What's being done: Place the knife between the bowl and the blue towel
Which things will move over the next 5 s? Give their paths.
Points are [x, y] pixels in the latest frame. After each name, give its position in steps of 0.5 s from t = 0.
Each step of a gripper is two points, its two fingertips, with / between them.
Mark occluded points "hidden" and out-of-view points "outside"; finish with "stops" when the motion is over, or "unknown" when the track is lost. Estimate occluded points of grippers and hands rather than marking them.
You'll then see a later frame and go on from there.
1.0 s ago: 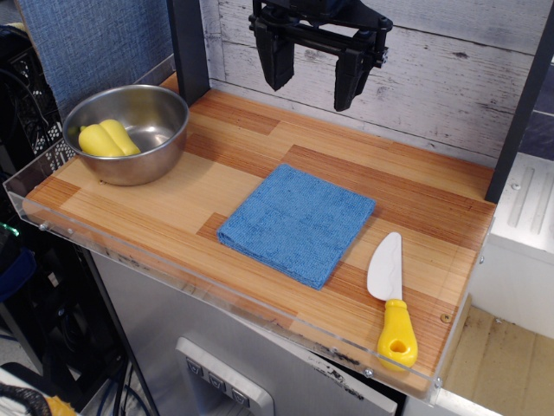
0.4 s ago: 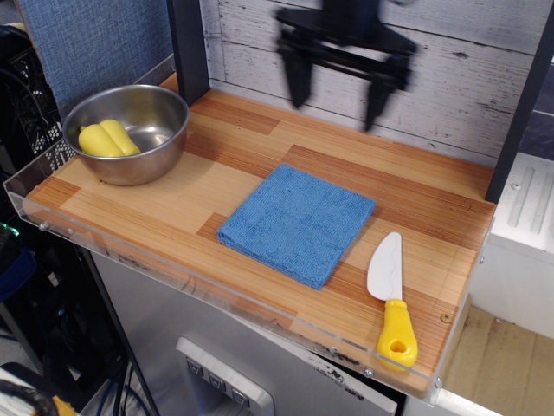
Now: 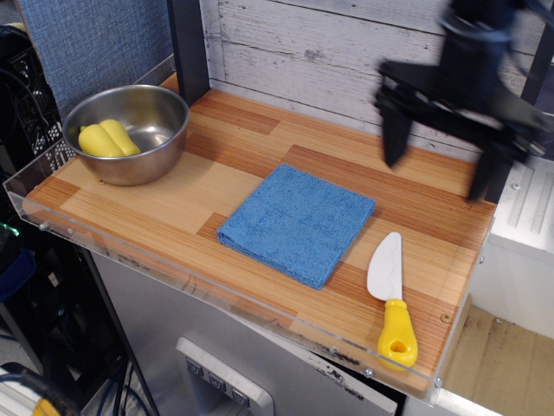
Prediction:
toy knife with yellow handle and white blade: [392, 302] [392, 302] [392, 302] [394, 301] [402, 296] [411, 295] [369, 258] [328, 221] [287, 184] [232, 164] [209, 156]
black robot gripper: [390, 166]/[473, 199] [376, 209]/[453, 245] [361, 251]/[432, 290] [353, 288]/[418, 328] [372, 304]/[427, 337] [391, 299]/[422, 318] [352, 261]/[380, 276] [313, 223]/[339, 235] [274, 185]/[297, 193] [217, 169]/[238, 176] [193, 160]/[213, 167]

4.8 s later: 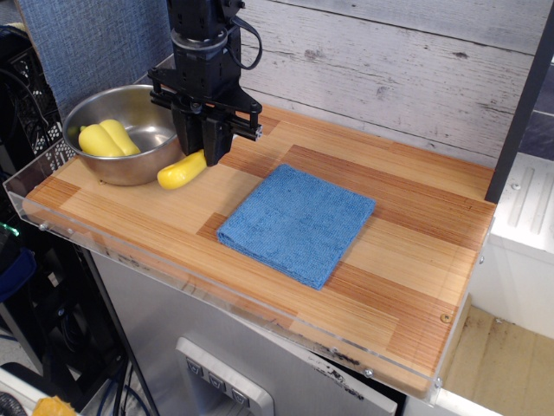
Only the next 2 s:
toy knife with yellow handle and white blade: [207, 153] [212, 161] [218, 177] [225, 198] [225, 198]
black robot gripper: [193, 158]/[212, 165] [194, 164]/[215, 172] [191, 157]/[223, 168] [189, 122]/[242, 138] [199, 81]/[261, 98]

